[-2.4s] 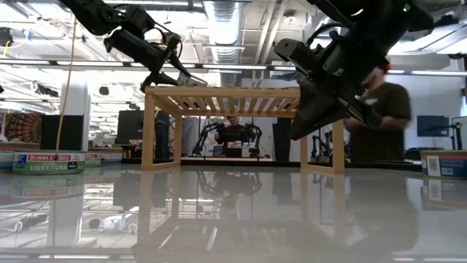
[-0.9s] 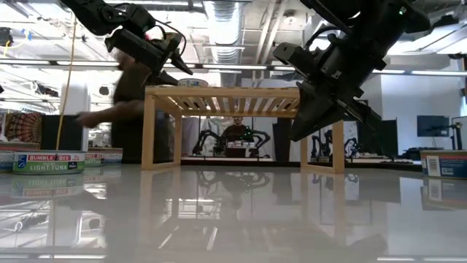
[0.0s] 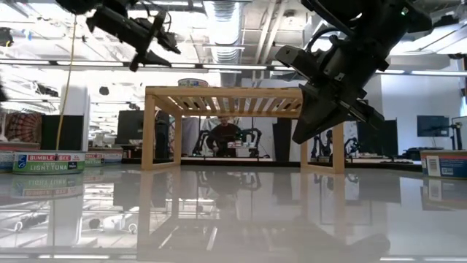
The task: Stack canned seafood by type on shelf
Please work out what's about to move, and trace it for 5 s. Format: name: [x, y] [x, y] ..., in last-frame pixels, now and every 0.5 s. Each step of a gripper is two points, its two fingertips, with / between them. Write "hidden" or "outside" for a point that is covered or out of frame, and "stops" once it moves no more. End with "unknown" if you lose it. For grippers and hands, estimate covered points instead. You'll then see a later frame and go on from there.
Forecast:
green Bumble Bee tuna can: [49, 162] [49, 162] [49, 162] [49, 162] [49, 162] [49, 162] [49, 162] [51, 163] [66, 164] [71, 164] [92, 166]
robot's left gripper: [173, 63]/[180, 52] [165, 51]/[174, 38] [166, 58]/[180, 42] [154, 90]/[172, 72] [87, 126]/[107, 122] [74, 119]/[88, 124] [70, 123]/[84, 124] [43, 147]/[56, 154] [122, 145]/[143, 141] [98, 82]/[117, 88] [36, 115]/[54, 130]
robot's right gripper: [295, 140]/[297, 141] [313, 152]/[315, 152] [374, 155]/[375, 156] [423, 146]/[423, 147] [404, 143]/[404, 144] [354, 138]/[356, 139] [338, 135]/[339, 136] [342, 134]/[343, 135] [359, 133]/[359, 134] [383, 135]/[384, 136] [385, 133]/[385, 134]

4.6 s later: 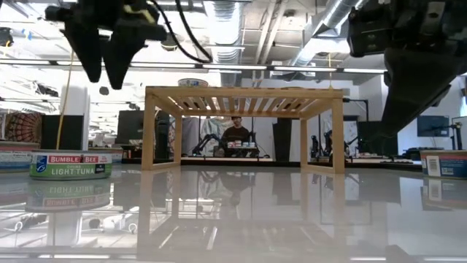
green Bumble Bee tuna can: [71, 164] [97, 167] [122, 169] [138, 171] stops
robot's left gripper: [91, 84]/[109, 92] [36, 128]/[54, 142] [104, 145]/[125, 147] [73, 135]/[96, 136] [89, 121]/[108, 103] [65, 133]/[76, 117] [60, 167]/[68, 147] [87, 161]/[95, 141] stops
robot's right gripper: [386, 134]/[386, 136] [383, 133]/[383, 134] [368, 131]/[368, 133] [353, 118]/[355, 121] [310, 98]/[314, 108] [220, 98]/[228, 111] [215, 122]/[226, 132] [207, 138]/[218, 148] [196, 129]/[206, 139] [192, 125]/[208, 141] [192, 127]/[209, 143]

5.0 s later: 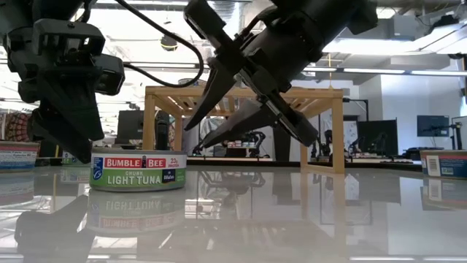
green Bumble Bee tuna can: [138, 171] [134, 164] [131, 157] [128, 150] [127, 150] [127, 150] [127, 153] [130, 149] [127, 144] [123, 140] [117, 139]
robot's left gripper: [90, 160]/[98, 141] [90, 160]/[97, 141] [86, 161]/[96, 141] [71, 163]/[85, 141] [90, 141]/[107, 109] [87, 142]/[107, 108] [94, 160]/[118, 123] [86, 161]/[111, 123] [99, 155]/[126, 117] [133, 143]/[157, 107] [114, 147]/[140, 109]
robot's right gripper: [192, 127]/[209, 143] [173, 151]/[190, 168] [179, 157]/[183, 161] [181, 159]/[182, 161] [181, 160]/[182, 161] [180, 159]/[182, 161] [180, 159]/[182, 161] [181, 160]/[183, 162] [182, 161]/[184, 163] [178, 156]/[179, 158] [177, 155]/[179, 157]

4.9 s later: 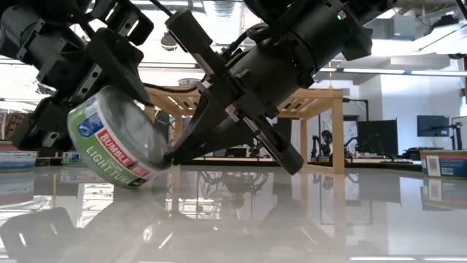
green Bumble Bee tuna can: [120, 137] [113, 140] [143, 98] [168, 56] [176, 45] [181, 73] [182, 80] stops
robot's left gripper: [121, 146]/[146, 109] [107, 148]/[124, 125] [135, 107]/[148, 84] [171, 39]/[176, 21] [166, 55]/[172, 44] [175, 80]/[182, 71] [174, 87]/[185, 74] [174, 86]/[185, 73] [177, 82]/[187, 69] [174, 85]/[185, 71] [175, 80]/[185, 66]
robot's right gripper: [178, 156]/[179, 157] [175, 151]/[177, 152] [232, 88]/[234, 90] [325, 125]/[326, 126] [299, 133]/[300, 134] [288, 133]/[289, 135] [285, 136]/[286, 137] [285, 136]/[286, 137] [285, 136]/[286, 137] [283, 134]/[285, 136] [282, 131]/[283, 133]

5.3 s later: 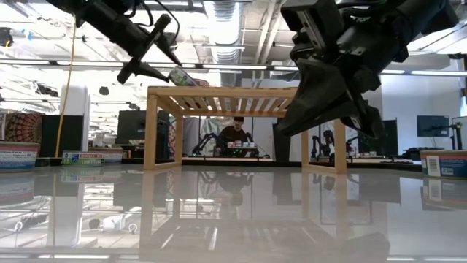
blue and pink salmon can: [12, 157] [12, 157] [12, 157] [12, 157] [12, 157] [12, 157] [12, 157] [12, 157] [12, 157] [12, 157] [37, 158]
robot's left gripper: [172, 79]/[182, 65] [161, 89]/[174, 76] [167, 83]/[179, 68] [169, 77]/[180, 62] [136, 67]/[147, 51] [125, 57]/[136, 38] [98, 64]/[109, 41] [48, 49]/[69, 30] [21, 78]/[49, 79] [21, 117]/[36, 121] [12, 151]/[23, 158]
robot's right gripper: [284, 131]/[285, 132] [283, 130]/[284, 132] [283, 130]/[284, 132] [283, 130]/[285, 132] [275, 123]/[276, 124] [270, 122]/[272, 124] [270, 122]/[272, 124] [278, 122]/[279, 124] [284, 121]/[285, 123] [274, 123]/[276, 125] [265, 124]/[267, 126]

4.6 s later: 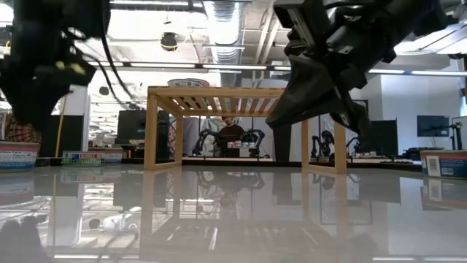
blue and pink salmon can: [12, 157] [44, 158] [76, 159] [96, 160] [131, 161] [183, 163] stops
robot's left gripper: [16, 125]/[29, 131] [12, 154]/[23, 161] [123, 103]/[139, 91] [71, 113]/[86, 110] [119, 128]/[136, 106] [119, 123]/[136, 100] [124, 123]/[142, 101] [127, 124]/[144, 102] [125, 127]/[143, 106] [128, 144]/[147, 124] [132, 143]/[151, 122]
robot's right gripper: [272, 124]/[273, 126] [265, 124]/[266, 126] [266, 119]/[268, 121] [256, 104]/[258, 108] [253, 100]/[257, 105] [254, 107]/[258, 112] [240, 89]/[242, 93] [219, 124]/[227, 135] [216, 125]/[234, 148] [225, 141]/[240, 157] [228, 144]/[241, 158]

